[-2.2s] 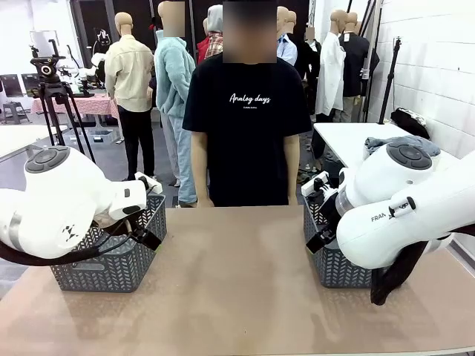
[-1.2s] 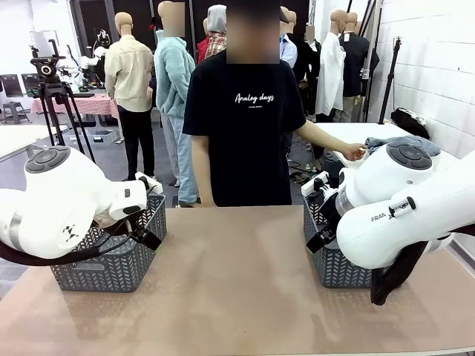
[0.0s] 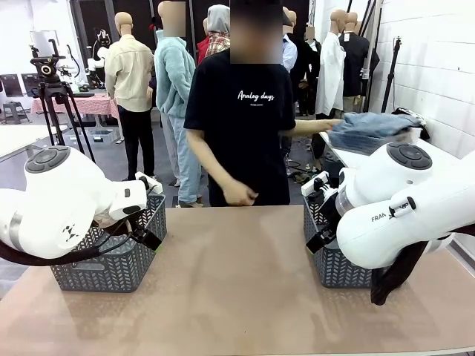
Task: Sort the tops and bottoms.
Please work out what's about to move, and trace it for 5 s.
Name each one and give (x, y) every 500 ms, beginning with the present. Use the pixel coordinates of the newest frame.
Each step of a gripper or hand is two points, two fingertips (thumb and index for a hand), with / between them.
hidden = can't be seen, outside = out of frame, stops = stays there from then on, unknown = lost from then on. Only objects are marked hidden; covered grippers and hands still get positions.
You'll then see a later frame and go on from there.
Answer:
translucent white plastic basket: (373, 139) (309, 147) (244, 154) (228, 141) (237, 161) (241, 224) (241, 224) (233, 213) (214, 178) (233, 97) (306, 121)
teal garment: hidden hidden (226, 162) (223, 147) (233, 162) (244, 217) stops
khaki garment: hidden hidden (226, 150) (227, 139) (241, 164) (242, 229) stops
dark blue denim garment: (368, 139) (307, 142) (245, 145) (226, 139) hidden hidden hidden (242, 241) stops
light blue denim garment: (376, 126) (314, 132) (251, 138) (244, 135) (256, 174) (242, 251) stops
hand on the left: (258, 195)/(252, 204) (230, 166)/(225, 177) (203, 137)/(198, 149) (197, 114)/(192, 127) (219, 125)/(219, 138) (241, 170)/(246, 179) (236, 170)/(241, 179) (223, 151)/(228, 162) (202, 121)/(204, 128) (194, 67)/(192, 70) (246, 106)/(243, 115)
hand on the right: (344, 121)/(342, 130) (322, 116)/(320, 127) (300, 110)/(298, 124) (268, 108)/(252, 127) (260, 141)/(252, 155) (266, 204)/(259, 217) (282, 206)/(268, 212) (277, 203)/(265, 207) (277, 188)/(267, 191) (290, 138)/(292, 174) (325, 138)/(328, 162)
robot's left gripper: (157, 249)/(134, 235) (157, 249)/(134, 235) (160, 239)/(137, 224) (165, 204)/(138, 188) (156, 186)/(124, 174) (151, 181)/(118, 170) stops
robot's right gripper: (334, 234)/(311, 251) (334, 234)/(311, 251) (336, 222)/(312, 238) (340, 195)/(313, 210) (362, 187)/(334, 199) (367, 186)/(339, 196) stops

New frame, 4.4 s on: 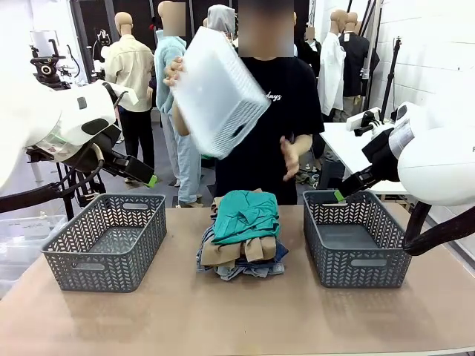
translucent white plastic basket: (219, 93) (292, 116) (364, 140) hidden hidden hidden hidden hidden hidden hidden hidden
hand on the left: (183, 59)/(182, 62) (236, 99)/(233, 106) (288, 138)/(285, 150) (290, 166)/(286, 178) (259, 186)/(253, 196) (227, 206)/(220, 214) stops
hand on the right: (283, 138)/(285, 177) (318, 138)/(321, 164) (353, 137)/(357, 152) (357, 152)/(362, 161) (339, 176)/(344, 185) (321, 200)/(327, 209) (322, 200)/(328, 209) (315, 200)/(319, 209) (324, 202)/(329, 212) stops

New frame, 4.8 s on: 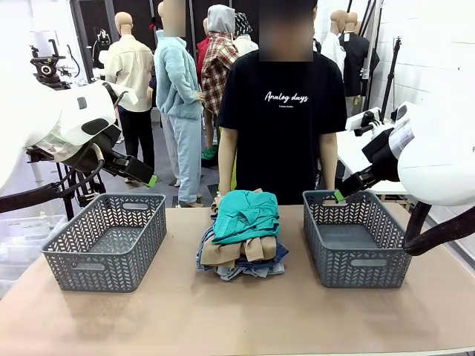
hand on the left: (229, 206)/(222, 214) (226, 207)/(219, 216) (224, 208)/(217, 217) (221, 209)/(215, 218) (218, 211)/(212, 220) (215, 213)/(209, 222) (212, 215)/(206, 224) stops
hand on the right: (324, 202)/(330, 212) (319, 203)/(324, 213) (313, 204)/(318, 214) (307, 205)/(312, 214) (302, 207)/(306, 216) (297, 208)/(301, 218) (292, 210)/(297, 219) stops
robot's left gripper: (152, 182)/(119, 171) (152, 182)/(119, 171) (204, 187)/(173, 174) (252, 198)/(222, 186) (259, 205)/(230, 193) (256, 209)/(228, 197) (257, 203)/(229, 192) (261, 213)/(233, 202) (264, 216)/(236, 207) (263, 219)/(240, 211) (255, 219)/(245, 216)

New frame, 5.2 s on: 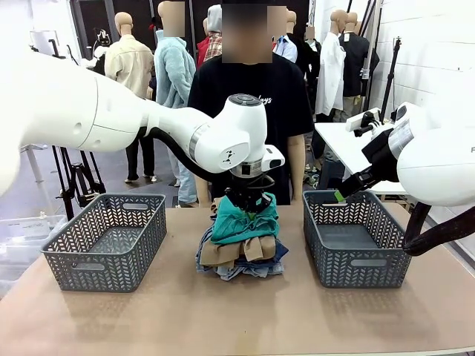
teal garment: (245, 219) (244, 218) (241, 208) (230, 193) (216, 176) (210, 164) (216, 169) stops
hand on the left: (211, 215)/(206, 224) (211, 215)/(206, 224) (211, 215)/(206, 224) (212, 215)/(207, 224) (214, 214)/(209, 223) (216, 214)/(210, 222) outside outside (162, 193)/(153, 196) (137, 161)/(129, 166) (122, 152)/(116, 163)
hand on the right: (292, 210)/(296, 219) (290, 210)/(295, 219) (290, 210)/(295, 219) (292, 209)/(296, 218) (295, 208)/(300, 217) (299, 206)/(304, 215) (304, 205)/(309, 214) (307, 204)/(312, 213) (311, 204)/(315, 212) (316, 204)/(322, 212) (320, 204)/(326, 213)
robot's left gripper: (252, 220)/(247, 218) (246, 209)/(245, 209) (222, 177)/(221, 177) (224, 179)/(223, 179) (207, 124)/(205, 124) (206, 113)/(204, 113) stops

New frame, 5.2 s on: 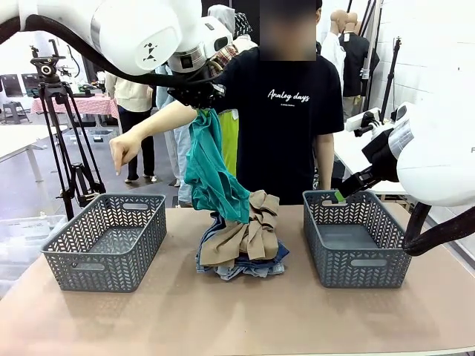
teal garment: (214, 169) (214, 169) (192, 165) (170, 161) (148, 157) (129, 161) (110, 165) (86, 160) (101, 186) (113, 203) (110, 217)
hand on the left: (124, 160)/(117, 175) (122, 162)/(116, 177) (118, 160)/(112, 175) (113, 157)/(107, 172) (108, 154)/(103, 169) (147, 169)/(142, 181) (186, 185)/(180, 193) (220, 204)/(214, 213) (217, 207)/(210, 215) (219, 209)/(212, 218) outside
hand on the right: (321, 205)/(327, 213) (318, 205)/(323, 213) (315, 204)/(320, 213) (313, 204)/(318, 213) (311, 204)/(315, 213) (310, 204)/(315, 213) (309, 205)/(314, 213) (308, 205)/(312, 214) (304, 205)/(308, 214) (299, 200)/(301, 209) outside
robot's left gripper: (204, 115)/(203, 115) (204, 115)/(203, 115) (192, 108)/(190, 107) (143, 101)/(142, 101) (139, 105)/(138, 105) (127, 111)/(125, 110) (98, 112)/(96, 111) (73, 98)/(71, 97) (90, 129)/(88, 128) (102, 156)/(100, 156) (103, 173)/(102, 173)

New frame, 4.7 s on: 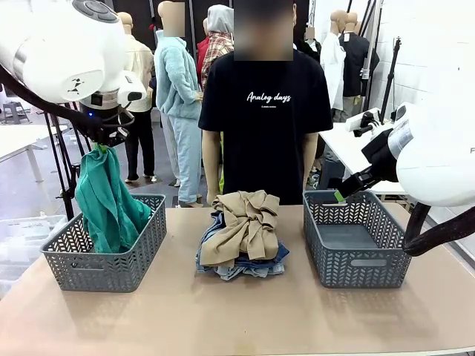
teal garment: (110, 204) (110, 226) (110, 234) (111, 240) (111, 238) (111, 243) stops
robot's left gripper: (102, 151)/(100, 150) (105, 194)/(103, 194) (119, 202)/(117, 202) (118, 218)/(116, 218) (121, 207)/(107, 206) (111, 189)/(82, 185) (116, 190)/(84, 187) (115, 190)/(83, 186) (115, 190)/(83, 186) (129, 179)/(98, 174) (138, 168)/(115, 163)

